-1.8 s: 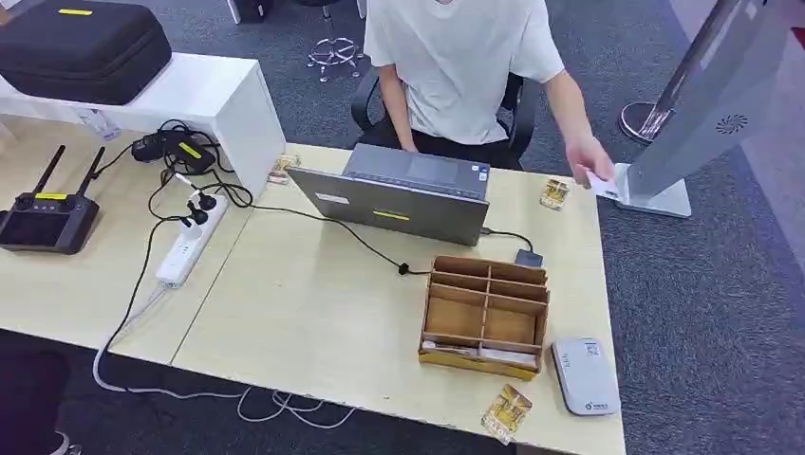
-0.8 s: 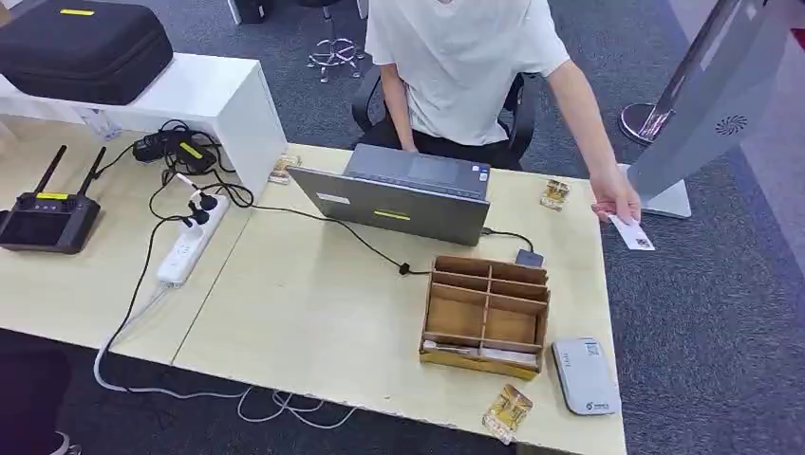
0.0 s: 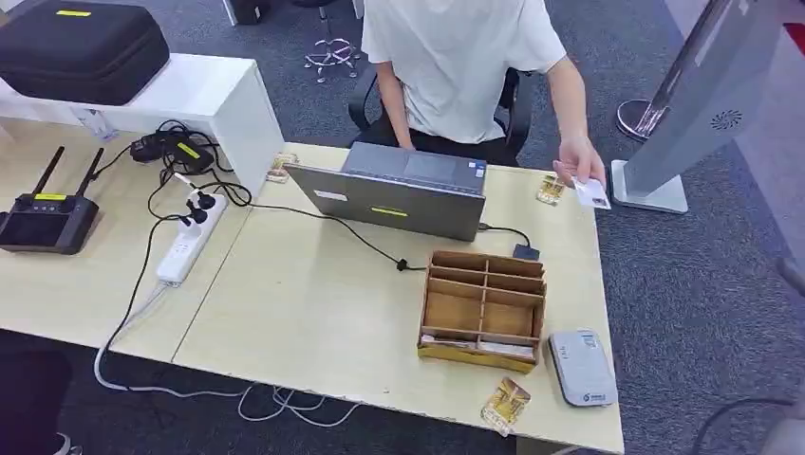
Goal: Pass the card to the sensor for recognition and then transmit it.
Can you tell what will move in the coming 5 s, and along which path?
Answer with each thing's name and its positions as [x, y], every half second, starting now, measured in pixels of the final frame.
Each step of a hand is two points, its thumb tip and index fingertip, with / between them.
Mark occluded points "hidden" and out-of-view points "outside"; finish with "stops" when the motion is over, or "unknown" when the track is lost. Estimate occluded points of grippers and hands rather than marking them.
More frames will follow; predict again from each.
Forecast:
white ID card: [591, 192] [664, 141] [691, 98] [656, 140] [649, 157] [646, 165] [650, 156] [653, 149] [653, 172] [646, 282] [643, 315]
yellow printed card: [552, 191] [552, 191] [552, 191] [552, 191] [552, 191] [552, 191] [552, 191] [552, 191] [553, 190] [550, 205] [523, 296]
human hand on the right: [582, 181]/[595, 187] [659, 132]/[655, 144] [684, 92]/[685, 106] [656, 129]/[650, 139] [650, 147]/[641, 155] [647, 155]/[636, 162] [642, 149]/[635, 160] [607, 160]/[599, 171] [565, 180]/[555, 185] [570, 201]/[568, 196] [531, 295]/[525, 300]
five-fingered robot hand: [780, 263]/[803, 220] [768, 120]/[802, 50] [720, 116]/[761, 19] [662, 158]/[686, 46] [655, 174]/[670, 66] [652, 178]/[665, 78] [652, 167]/[660, 119] [651, 160]/[657, 138] [649, 185]/[656, 165] [644, 290]/[658, 278] [640, 322]/[656, 311]

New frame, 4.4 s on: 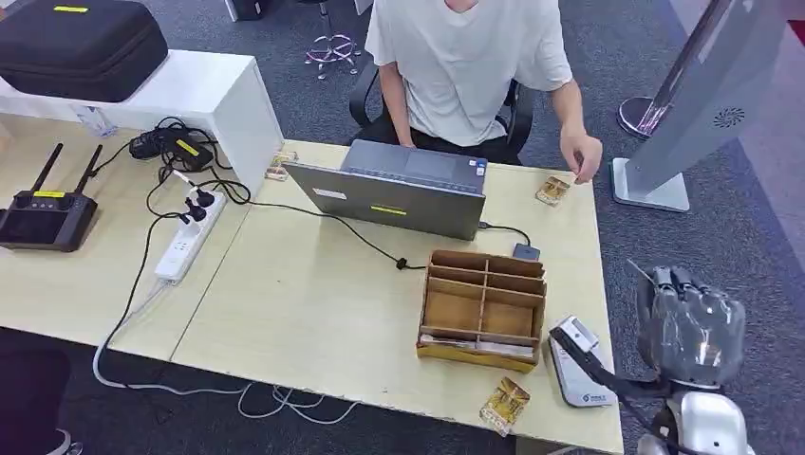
white ID card: [646, 275] [644, 308] [634, 341] [606, 366] hidden [635, 312] [614, 269] [562, 232] [511, 195] [510, 185] [509, 184]
yellow printed card: [556, 187] [529, 278] [508, 352] stops
human hand on the left: [418, 158]/[411, 170] [418, 158]/[412, 170] [419, 158]/[413, 170] [419, 159]/[413, 170] [419, 161]/[413, 172] [419, 160]/[413, 171] [419, 159]/[413, 170] [419, 157]/[413, 169] [419, 156]/[413, 167] [394, 140]/[388, 147] [389, 129]/[376, 136]
human hand on the right: [577, 182]/[576, 175] [539, 277]/[533, 279] [512, 336]/[503, 349] [536, 271]/[531, 287] [566, 262]/[579, 277] [562, 261]/[580, 283] [605, 222]/[587, 249] [553, 198]/[548, 219] [501, 173]/[509, 190] [496, 163]/[510, 179] [450, 161]/[454, 172]
five-fingered robot hand: [645, 284]/[659, 271] [641, 315]/[656, 304] [630, 347]/[646, 336] [603, 370]/[614, 356] [613, 354]/[624, 340] [633, 321]/[648, 304] [628, 281]/[650, 251] [607, 248]/[634, 193] [585, 215]/[618, 134] [569, 277]/[609, 200] [577, 349]/[628, 275]

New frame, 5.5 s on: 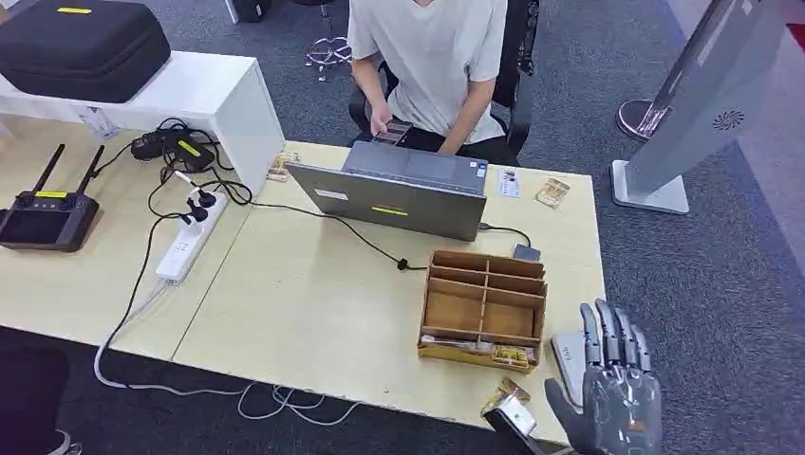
yellow printed card: [511, 356] [511, 356] [511, 356] [511, 356] [511, 356] [511, 357] [511, 359] hidden hidden [581, 170] [635, 84]
brown desk organizer: [483, 313] [483, 313] [483, 313] [483, 313] [483, 313] [483, 314] [485, 319] [491, 329] [492, 326] [494, 317] [494, 317]
yellow printed card: [506, 405] [506, 405] [506, 405] [506, 405] [506, 405] [504, 407] [502, 414] [503, 420] stops
human hand on the right: [438, 158]/[439, 171] [438, 158]/[439, 171] [438, 158]/[439, 171] [438, 158]/[439, 171] [438, 158]/[439, 171] [438, 158]/[439, 171] [438, 158]/[439, 170] [438, 157]/[438, 168] [429, 134]/[423, 146] [557, 177]/[550, 202] [623, 89]/[626, 111]
five-fingered robot hand: [550, 381]/[585, 305] [521, 391]/[546, 315] [509, 384]/[533, 310] [506, 382]/[527, 309] [500, 391]/[520, 317] [501, 387]/[513, 335] [505, 374]/[509, 355] [507, 368]/[511, 352] [513, 358]/[517, 341] [574, 180]/[581, 161] [624, 101]/[644, 72]

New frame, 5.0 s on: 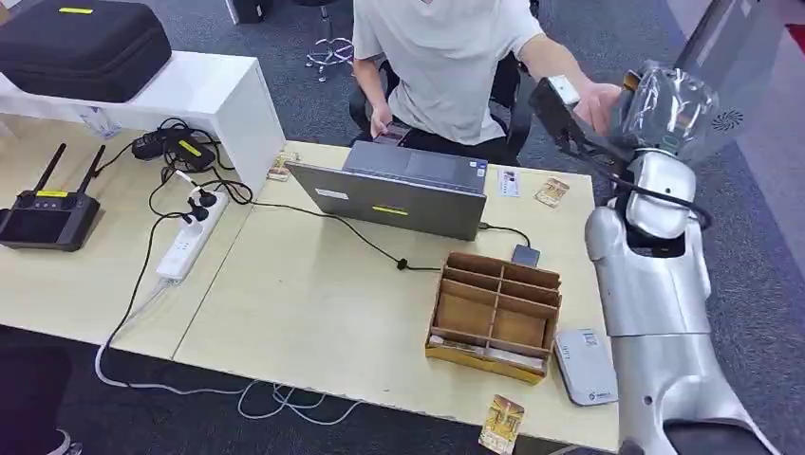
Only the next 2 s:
yellow printed card: [635, 84] [592, 141] [556, 186] [547, 188] [542, 189]
human hand on the right: [623, 89]/[626, 111] [581, 138]/[593, 157] [545, 179]/[564, 196] [535, 186]/[553, 202] [530, 190]/[546, 206]
five-fingered robot hand: [624, 101]/[644, 72] [697, 156]/[733, 105] [756, 201]/[803, 132] outside outside

